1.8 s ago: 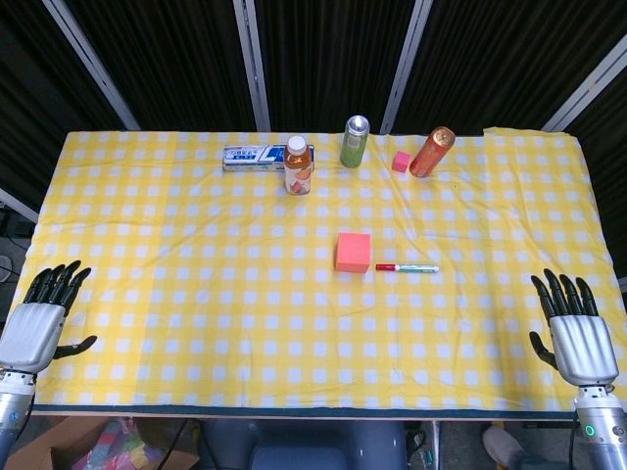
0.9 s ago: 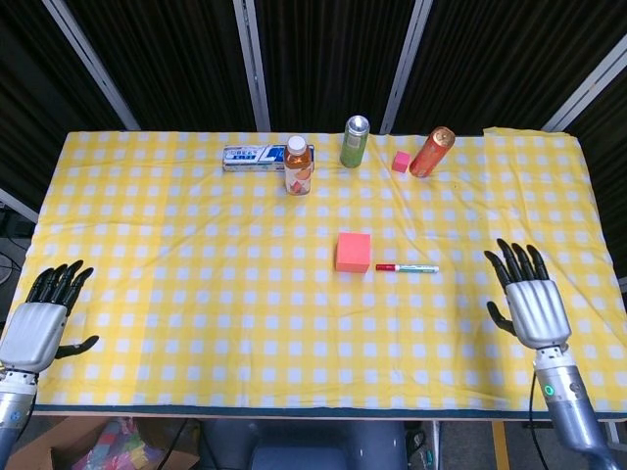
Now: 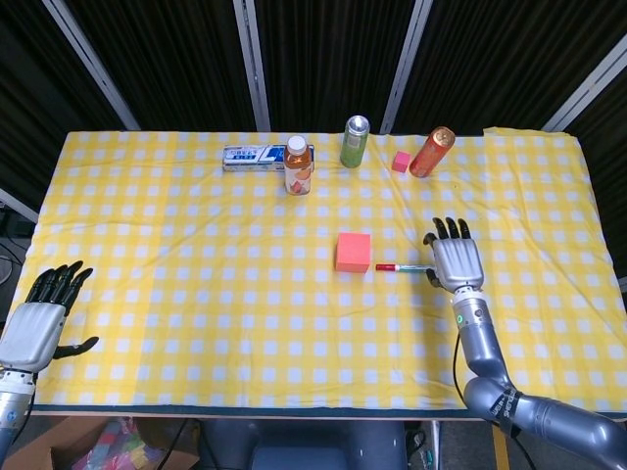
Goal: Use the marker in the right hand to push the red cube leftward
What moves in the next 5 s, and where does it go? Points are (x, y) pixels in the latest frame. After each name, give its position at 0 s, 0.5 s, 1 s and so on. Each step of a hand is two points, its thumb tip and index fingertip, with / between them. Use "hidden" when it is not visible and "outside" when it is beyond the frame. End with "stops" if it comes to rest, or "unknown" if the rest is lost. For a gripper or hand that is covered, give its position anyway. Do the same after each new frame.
large red cube: (353, 253) (353, 253) (353, 253) (353, 253) (353, 253) (353, 253) (350, 252) (336, 251) (316, 255) stops
marker with red cap: (408, 268) (408, 268) (408, 268) (408, 268) (405, 268) (403, 265) (407, 253) (384, 253) (365, 257) (377, 252) (372, 252)
right robot hand: (428, 270)/(424, 243) (422, 271)/(418, 250) (417, 272)/(414, 253) (419, 272)/(417, 259) (418, 272)/(416, 264) (416, 269)/(414, 261) (420, 259)/(419, 250) (396, 258)/(395, 249) (378, 261)/(377, 253) (391, 257)/(390, 249) (386, 257)/(385, 249)

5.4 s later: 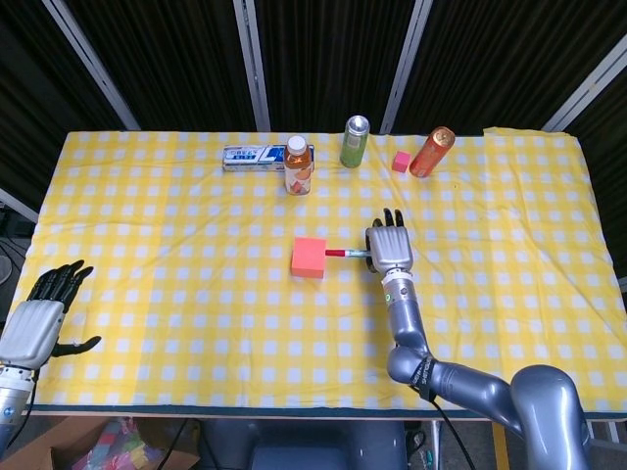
large red cube: (309, 258) (291, 263) (290, 263) (285, 264) (265, 267) (254, 271) stops
marker with red cap: (357, 254) (340, 259) (348, 258) (334, 261) (313, 264) (304, 269) (313, 268) (358, 263) (412, 264) (415, 268) (412, 270)
right robot hand: (369, 258)/(368, 251) (353, 263)/(352, 256) (361, 263)/(360, 255) (348, 264)/(346, 257) (327, 267)/(325, 260) (317, 272)/(315, 265) (327, 271)/(325, 263) (373, 267)/(371, 258) (427, 269)/(426, 260) (431, 273)/(428, 250) (430, 275)/(425, 234)

